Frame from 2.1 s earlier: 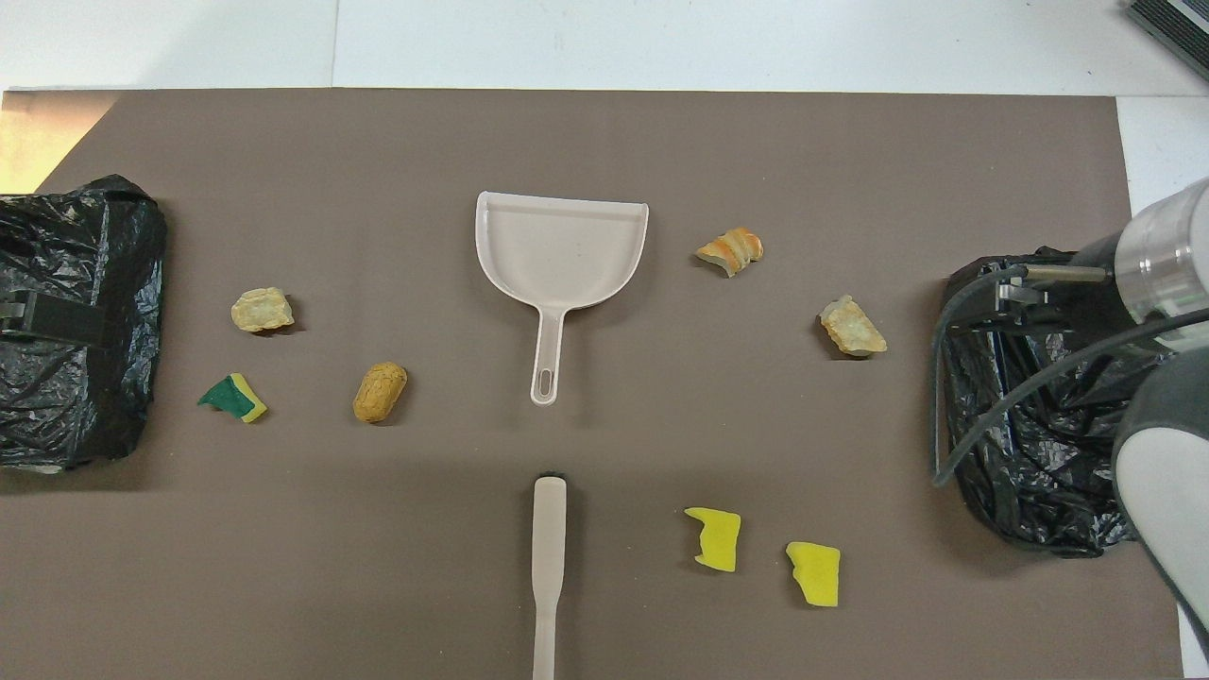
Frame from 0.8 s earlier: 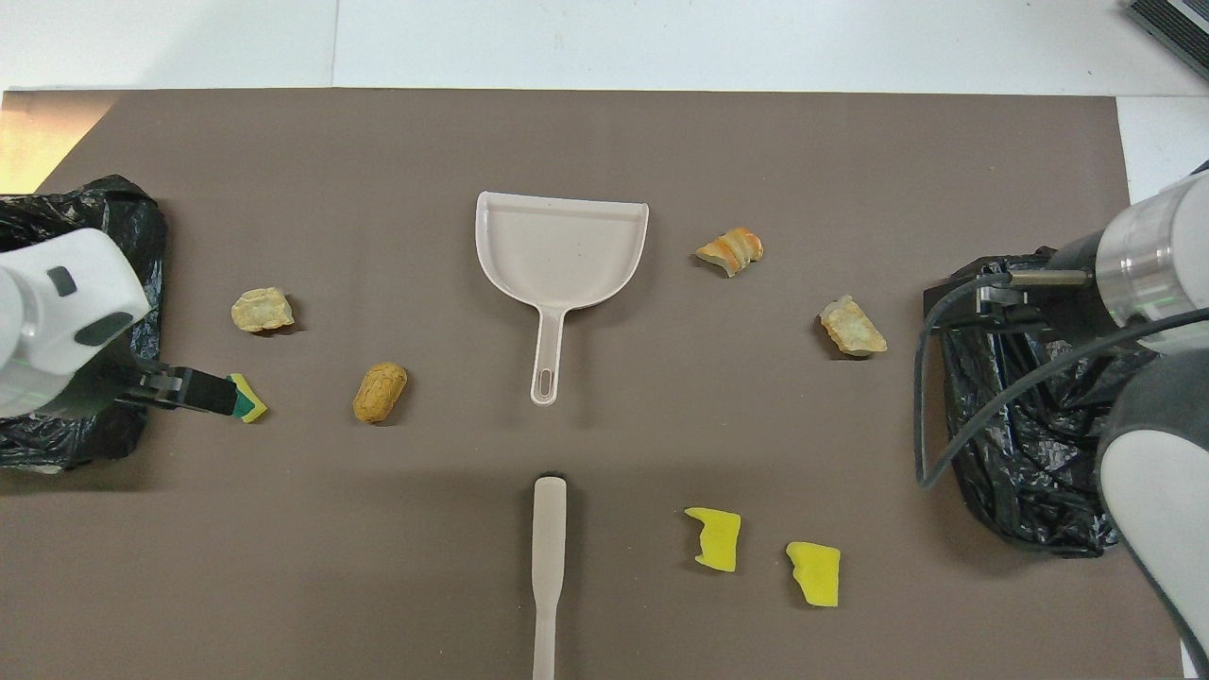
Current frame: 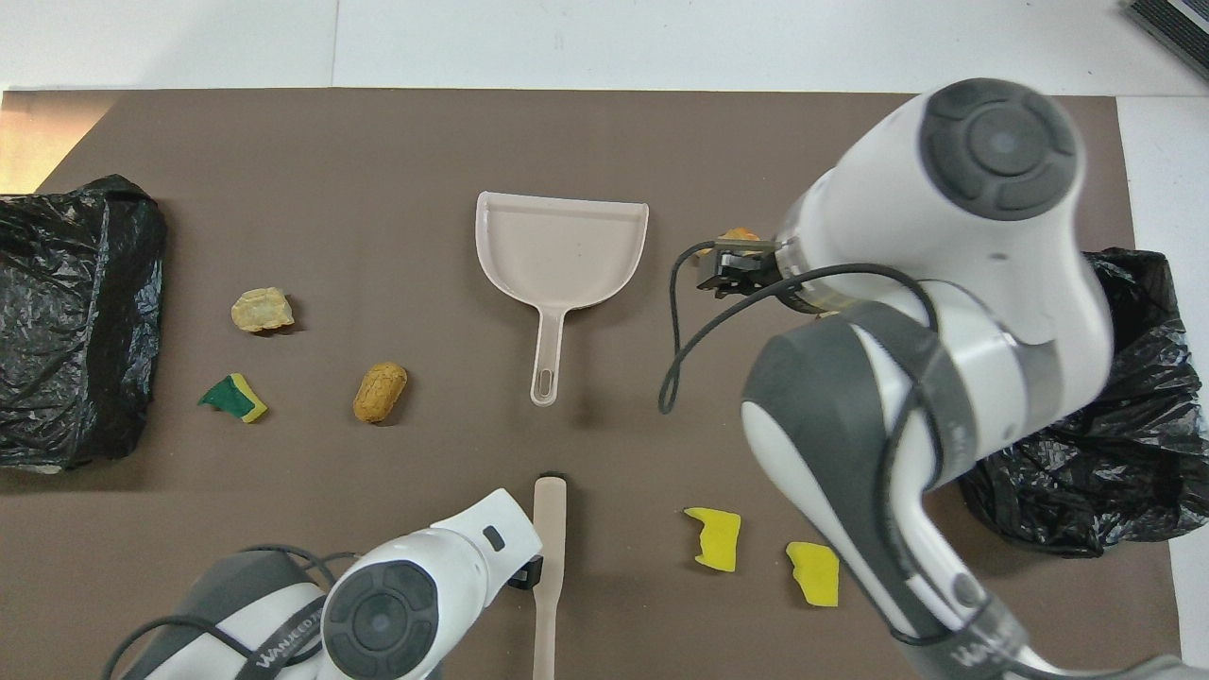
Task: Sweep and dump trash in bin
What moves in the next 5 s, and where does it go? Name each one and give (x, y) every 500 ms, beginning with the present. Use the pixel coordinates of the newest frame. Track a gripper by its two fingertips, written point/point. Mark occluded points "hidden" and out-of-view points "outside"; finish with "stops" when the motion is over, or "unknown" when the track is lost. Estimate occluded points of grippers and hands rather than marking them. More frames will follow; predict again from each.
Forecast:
beige dustpan: (559, 261) (559, 261) (559, 261) (559, 261) (559, 261) (564, 246) (575, 222) (590, 246) (601, 317) (603, 362) (585, 369)
beige hand brush: (548, 576) (548, 576) (546, 576) (539, 578) (494, 578) (392, 543) (246, 462) (195, 443) (232, 426) (328, 404) (382, 378)
green and yellow sponge piece: (234, 397) (234, 397) (234, 397) (234, 397) (234, 397) (234, 397) (234, 397) (234, 397) (271, 388) (363, 363) (435, 343)
pale bread chunk: (263, 310) (263, 310) (263, 310) (263, 310) (263, 310) (263, 310) (263, 310) (263, 310) (270, 305) (296, 278) (304, 270)
brown oval nugget: (380, 391) (380, 391) (380, 391) (380, 391) (380, 391) (380, 391) (380, 391) (380, 391) (380, 391) (396, 395) (433, 399)
robot's left gripper: (511, 550)/(437, 539) (579, 626)/(507, 614) (574, 631)/(518, 623) (549, 633)/(529, 632) (510, 623)/(489, 625) (415, 578)/(393, 585) (281, 493)/(259, 502) (207, 463)/(185, 472) (240, 461)/(219, 467) (347, 429)/(328, 433) (397, 411)/(378, 412)
robot's right gripper: (822, 298)/(732, 287) (663, 320)/(588, 308) (598, 338)/(527, 328) (577, 344)/(507, 336) (565, 349)/(516, 342) (555, 333)/(533, 329) (570, 314)/(546, 310) (633, 321)/(608, 326) (687, 374)/(671, 394) (710, 364)/(706, 389) (682, 356)/(681, 380)

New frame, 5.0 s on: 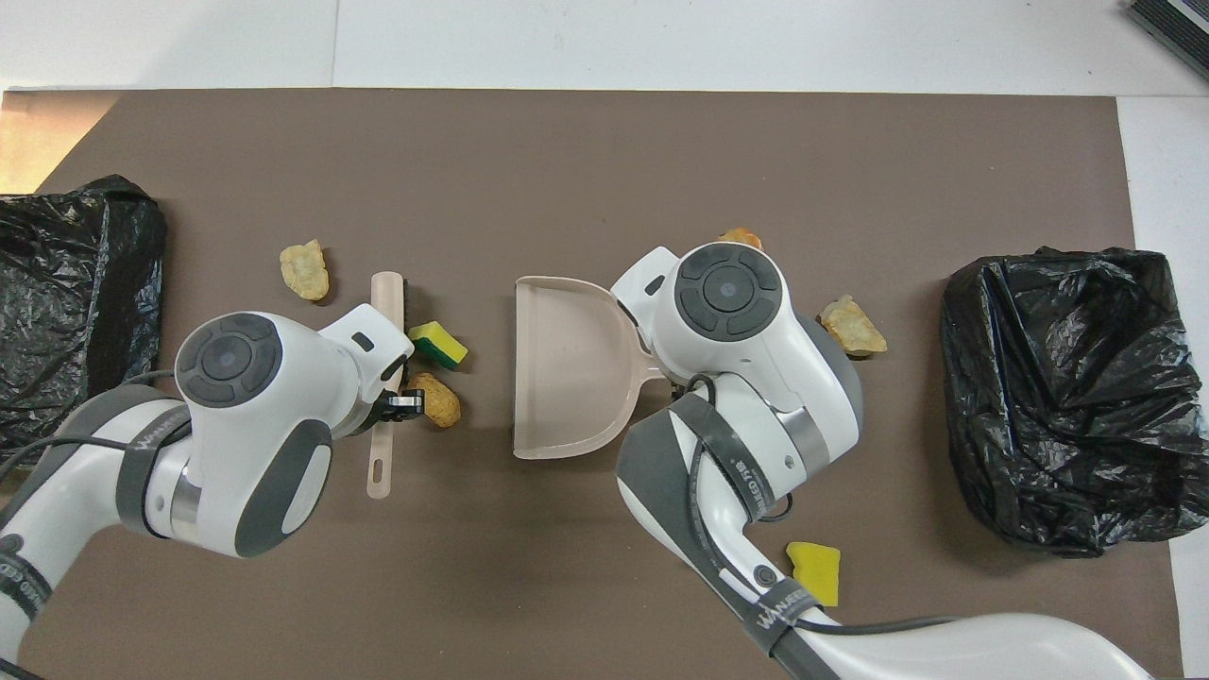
beige dustpan: (586, 368) (557, 381) (541, 391) (527, 398) (528, 404) (532, 405) (534, 407) (533, 408) (533, 408) (534, 407) (548, 397)
beige hand brush: (383, 380) (298, 326) (252, 319) (330, 344) (385, 382) (436, 413) (471, 443) (438, 467) (426, 526) (482, 497) (516, 471)
green and yellow sponge piece: (436, 344) (356, 291) (298, 296) (375, 325) (432, 360) (482, 385) (514, 407) (474, 414) (451, 437) (477, 401) (519, 372)
pale bread chunk: (304, 270) (303, 270) (295, 266) (367, 291) (422, 328) (469, 354) (512, 374) (514, 382) (519, 389) (522, 386) (563, 364)
brown oval nugget: (433, 399) (433, 399) (432, 399) (428, 399) (434, 404) (450, 417) hidden (484, 463) (476, 465) (509, 457) (557, 431)
robot's left gripper: (398, 412)/(378, 414) (305, 360)/(285, 361) (264, 352)/(245, 352) (339, 373)/(321, 371) (385, 415)/(366, 413) (451, 451)/(433, 450) (493, 467)/(474, 468) (466, 483)/(447, 492) (455, 550)/(437, 562) (510, 523)/(493, 530) (538, 498)/(520, 503)
robot's right gripper: (684, 356)/(683, 380) (650, 363)/(650, 387) (638, 371)/(640, 394) (617, 372)/(619, 395) (622, 377)/(624, 400) (628, 379)/(631, 402) (626, 377)/(630, 400) (625, 377)/(629, 400) (627, 376)/(630, 399) (627, 376)/(630, 399) (643, 368)/(646, 392)

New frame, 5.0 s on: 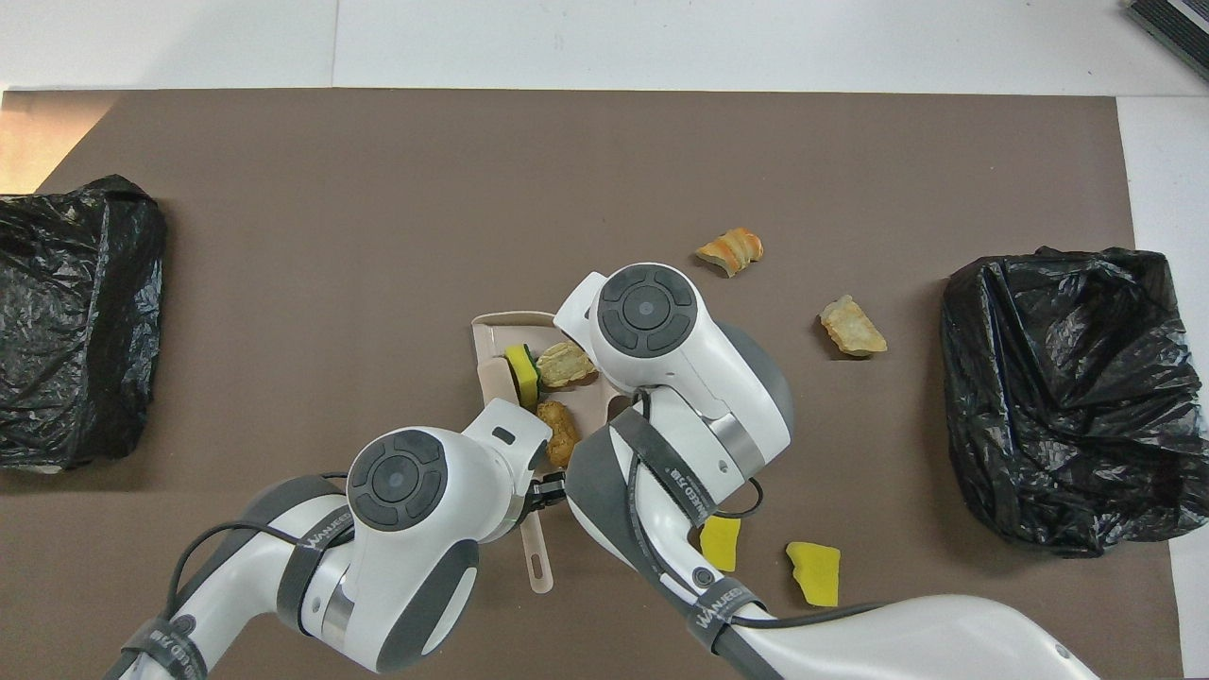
beige dustpan: (548, 397) (551, 390) (554, 384) (559, 376) (583, 363) (691, 339) (883, 352) (1064, 368) (1148, 392) stops
beige hand brush: (516, 470) (503, 482) (490, 494) (453, 474) (453, 489) (502, 541) (521, 556) (537, 568) stops
green and yellow sponge piece: (520, 372) (516, 373) (512, 374) (516, 368) (540, 351) (647, 326) (835, 337) (1013, 351) (1096, 375) (1070, 370) (1030, 366)
pale bread chunk: (563, 365) (566, 359) (569, 353) (575, 343) (601, 327) (713, 303) (899, 315) (1077, 332) (1164, 363) (1133, 352) (1089, 357)
brown oval nugget: (557, 431) (559, 427) (560, 423) (569, 415) (593, 400) (702, 383) (888, 396) (1064, 413) (1142, 437) (1094, 428) (1026, 423)
robot's left gripper: (539, 497)/(520, 502) (511, 528)/(492, 533) (513, 542)/(493, 547) (476, 505)/(455, 511) (470, 517)/(451, 523) (525, 575)/(505, 578) (560, 607)/(540, 610) (558, 607)/(534, 611) (543, 520)/(474, 540) (427, 384)/(354, 404) (302, 319)/(221, 325)
robot's right gripper: (643, 369)/(646, 392) (644, 368)/(647, 391) (651, 362)/(654, 385) (660, 350)/(663, 374) (683, 337)/(686, 360) (806, 318)/(809, 344) (995, 312)/(998, 339) outside outside outside outside

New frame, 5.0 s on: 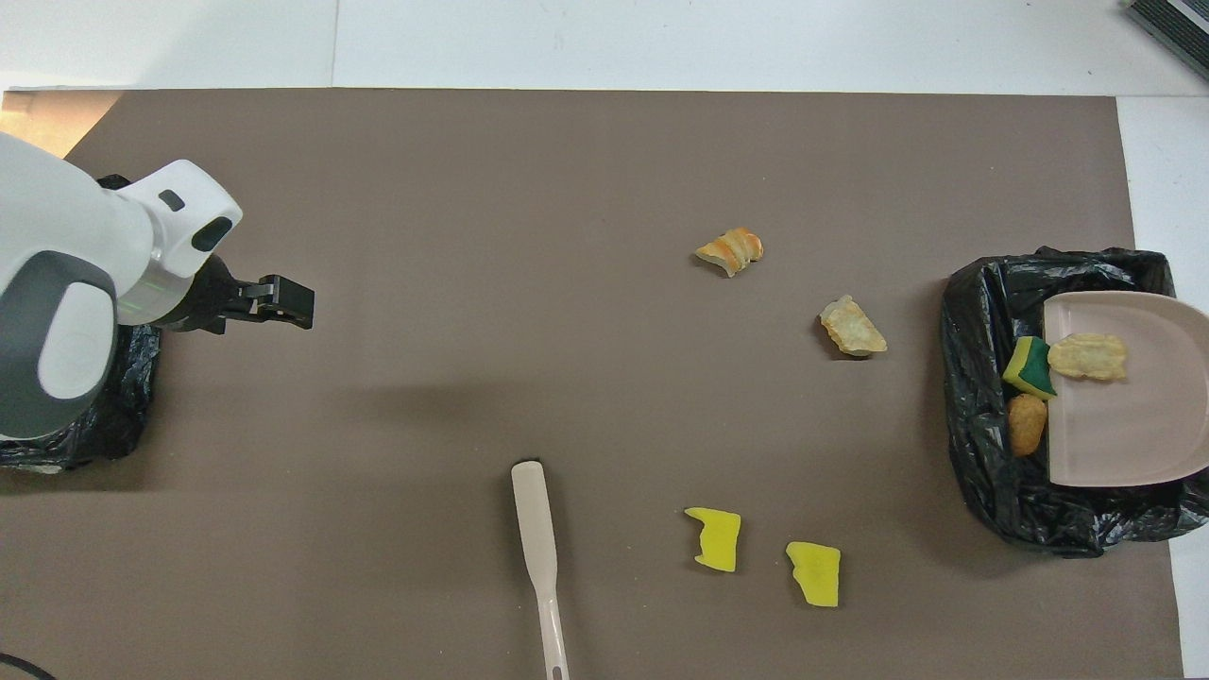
beige dustpan: (1143, 387) (1177, 389) (1186, 386) (1175, 365) (1066, 315) (840, 262) (686, 249) (561, 280) (533, 295) stops
pale bread chunk: (1088, 357) (1126, 357) (1086, 373) (1082, 374) hidden hidden (1082, 374) stops
robot's left gripper: (305, 318)/(224, 325) (230, 336)/(136, 335) (138, 348)/(36, 346) (116, 326)/(14, 324) (149, 325)/(50, 320) (153, 334)/(54, 329) stops
robot's right gripper: outside outside outside outside outside/(1200, 380) (929, 350)/(902, 365) (726, 342)/(698, 347) (565, 359)/(541, 358) (534, 370)/(510, 368) (533, 386)/(508, 384) (564, 370)/(493, 359)

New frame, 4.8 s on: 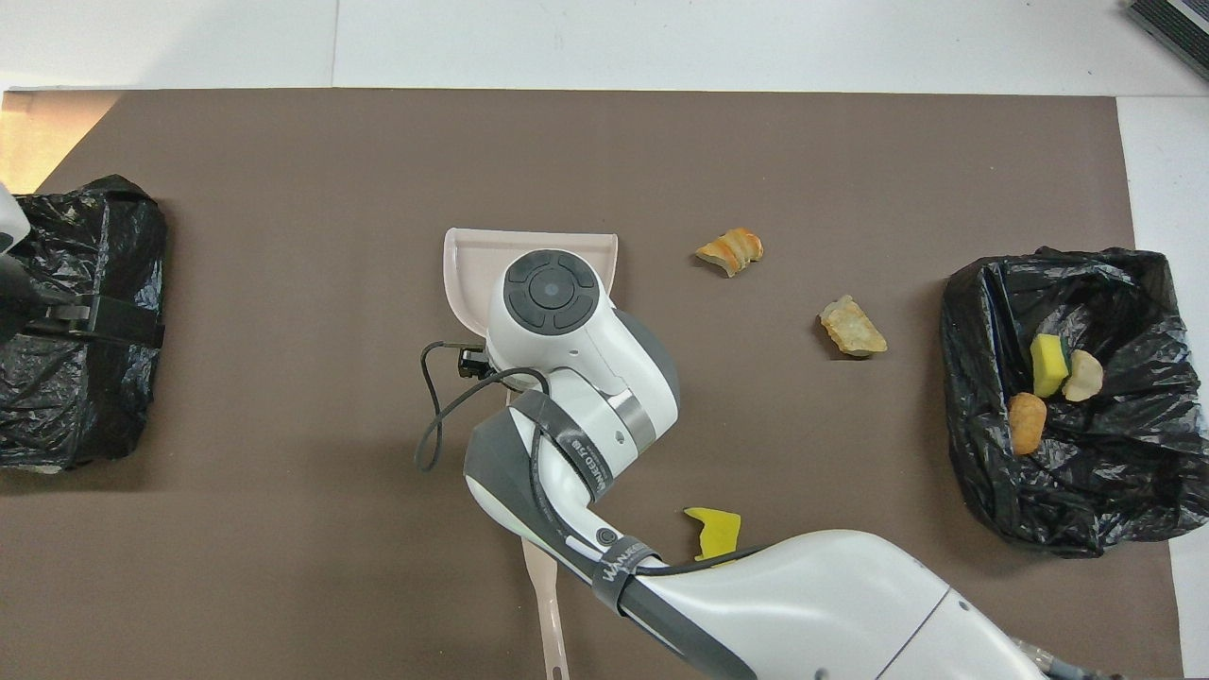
beige hand brush: (540, 563) (540, 563) (540, 563) (540, 563) (540, 563) (540, 563) (545, 563) (581, 557) (676, 549) (717, 572) (672, 588)
robot's left gripper: (152, 336)/(54, 331) (151, 336)/(52, 331) (148, 336)/(49, 332) (149, 337)/(50, 333) (157, 358)/(60, 354) (165, 363)/(70, 356) (170, 367)/(76, 358) (171, 356)/(77, 347) (314, 315)/(231, 305) (485, 333)/(412, 328) (556, 403)/(486, 397)
robot's right gripper: (551, 384)/(493, 377) (598, 333)/(522, 315) (612, 427)/(521, 419) (619, 562)/(534, 564) (603, 622)/(526, 632) (597, 635)/(525, 647) (579, 636)/(542, 642) (585, 639)/(564, 641) (685, 635)/(662, 630) (690, 647)/(671, 632) (625, 645)/(613, 627)

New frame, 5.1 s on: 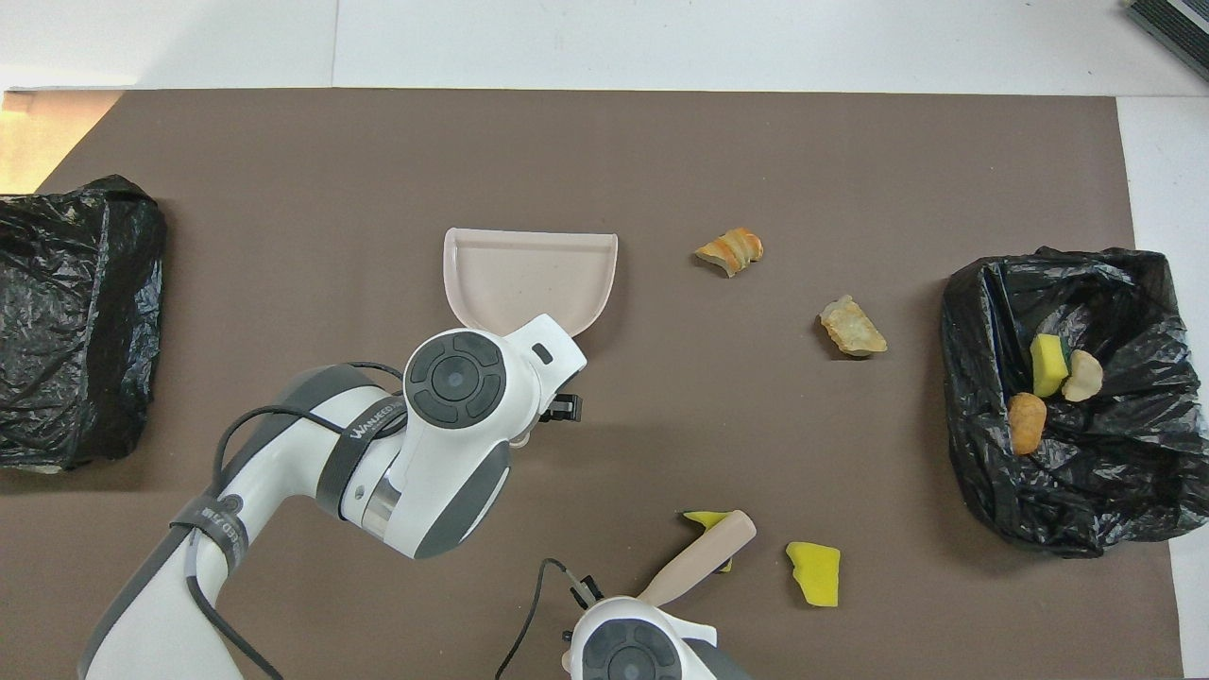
beige dustpan: (529, 298) (529, 298) (540, 296) (520, 274) (518, 272) (518, 272) (522, 272) (523, 272) (509, 267) (453, 245) (429, 259)
beige hand brush: (665, 589) (710, 492) (738, 463) (759, 513) (771, 475) (732, 409) (765, 378) (803, 487) (803, 621) (811, 643) (793, 622)
yellow scrap: (716, 536) (744, 432) (757, 398) hidden (776, 414) (738, 369) (729, 404) stops
robot's left gripper: (557, 407)/(488, 402) (554, 410)/(500, 406) (542, 406)/(518, 404) (506, 378)/(483, 374) (508, 376)/(471, 369) (509, 376)/(475, 369) (505, 375)/(479, 369) (504, 376)/(482, 371) (496, 370)/(474, 364) (387, 334)/(367, 320) (331, 337)/(316, 319)
robot's right gripper: (621, 640)/(609, 622) (670, 525)/(658, 509) (706, 513)/(689, 499) (736, 572)/(718, 557) (725, 525)/(710, 508) (689, 465)/(675, 448) (729, 436)/(712, 421) (778, 552)/(758, 536) outside/(750, 668) outside outside/(738, 661)

